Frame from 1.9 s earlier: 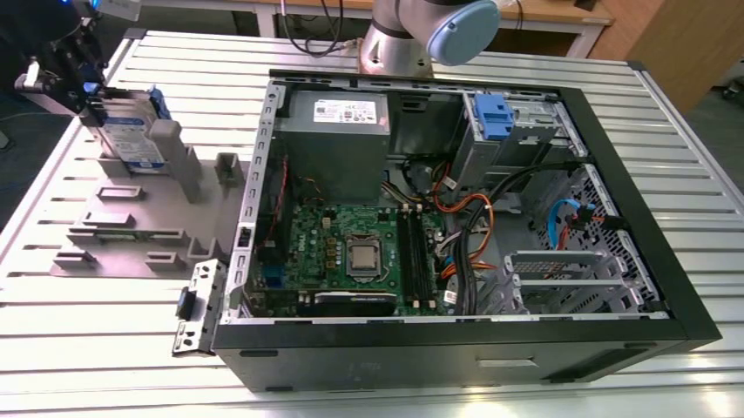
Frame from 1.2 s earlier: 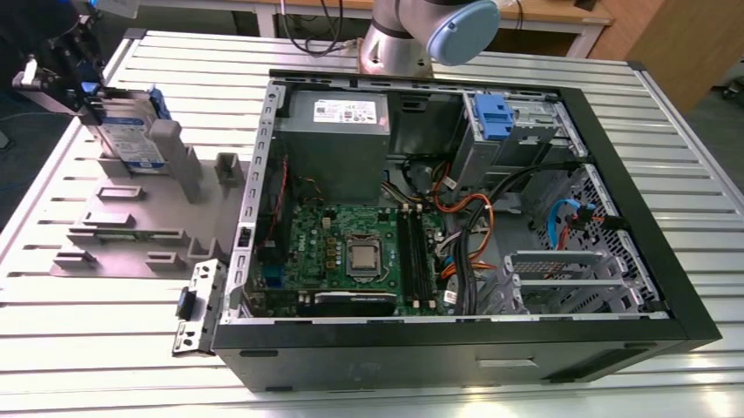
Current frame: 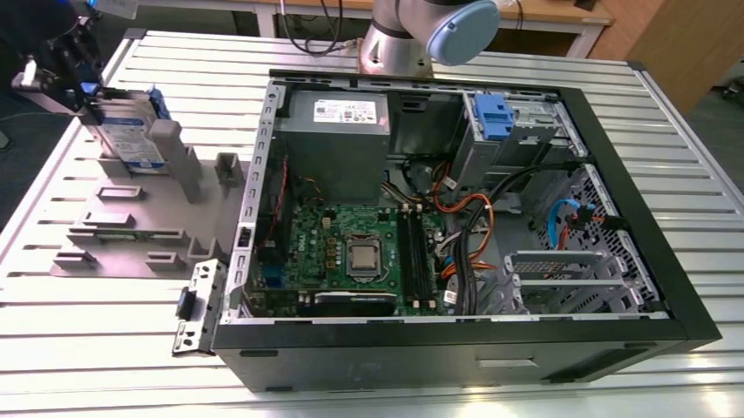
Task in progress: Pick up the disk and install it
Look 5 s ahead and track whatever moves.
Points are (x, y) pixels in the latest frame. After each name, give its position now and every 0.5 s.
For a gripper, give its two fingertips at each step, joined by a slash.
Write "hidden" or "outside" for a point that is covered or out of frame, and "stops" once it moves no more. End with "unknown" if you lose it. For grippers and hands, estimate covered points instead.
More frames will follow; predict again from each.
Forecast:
hard disk in blue caddy: (136, 132) (136, 132) (136, 132) (136, 132) (136, 132) (135, 130) (133, 127) (131, 124) (129, 120) (127, 117) (125, 112)
gripper: (107, 107)/(96, 125) (106, 109)/(98, 123) (106, 109)/(98, 124) (106, 109)/(98, 124) (105, 108)/(97, 123) (103, 105)/(95, 119) (101, 102)/(93, 116) (99, 98)/(90, 112) (96, 94)/(88, 108) (93, 89)/(84, 103) (91, 85)/(81, 99)

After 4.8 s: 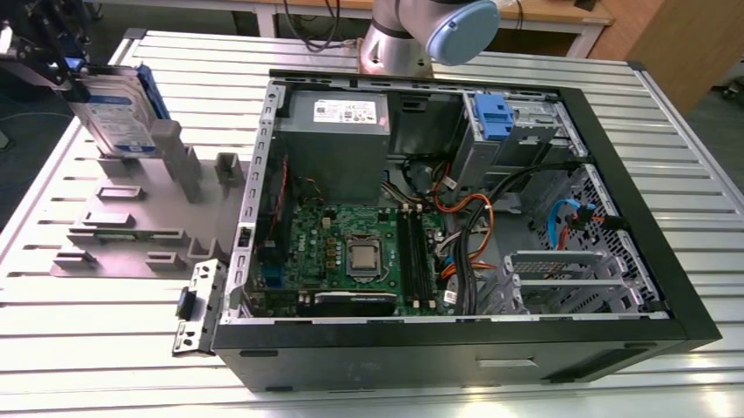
hard disk in blue caddy: (126, 114) (123, 110) (122, 107) (120, 105) (119, 103) (118, 100) (116, 97) (114, 94) stops
gripper: (92, 87)/(83, 101) (89, 82)/(80, 96) (86, 77)/(76, 91) (85, 75)/(76, 90) (85, 75)/(75, 89) (85, 74)/(75, 89) (84, 73)/(74, 88) (83, 72)/(73, 86) (77, 61)/(67, 76) stops

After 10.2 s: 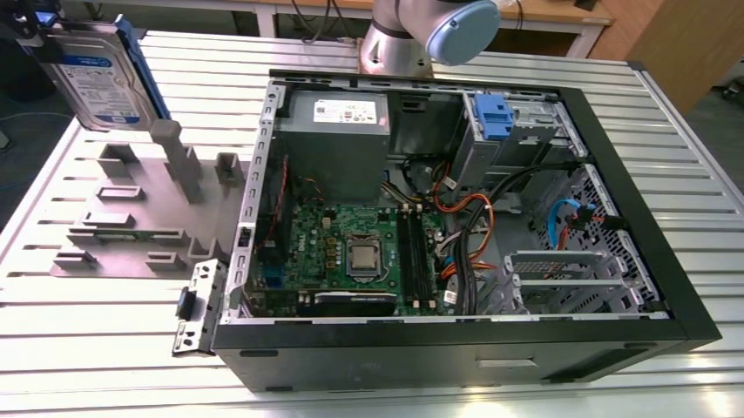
hard disk in blue caddy: (107, 78) (106, 75) (105, 75) (104, 74) (103, 73) (103, 72) (102, 71) (102, 70) (101, 69) (100, 67) (99, 64)
gripper: (69, 48)/(58, 62) (67, 46)/(56, 60) (67, 45)/(56, 59) (67, 45)/(56, 59) (66, 43)/(55, 58) (65, 42)/(54, 56) (64, 41)/(53, 55) (64, 41)/(53, 55) (64, 40)/(52, 54) (60, 33)/(48, 47) (57, 28)/(45, 42)

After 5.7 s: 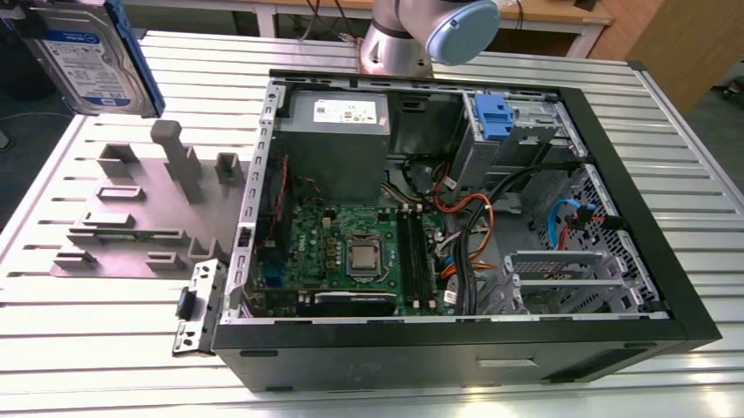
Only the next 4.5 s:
hard disk in blue caddy: (96, 59) (94, 56) (92, 53) (90, 50) (88, 45) (87, 44) (85, 42) (84, 39) (83, 36) (81, 34)
gripper: (54, 24)/(42, 38) (52, 21)/(40, 35) (50, 17)/(37, 30) (46, 11)/(33, 25) (43, 5)/(29, 19) (42, 3)/(28, 17) (42, 3)/(28, 17) (41, 3)/(28, 17) (40, 2)/(27, 16) outside/(21, 7)

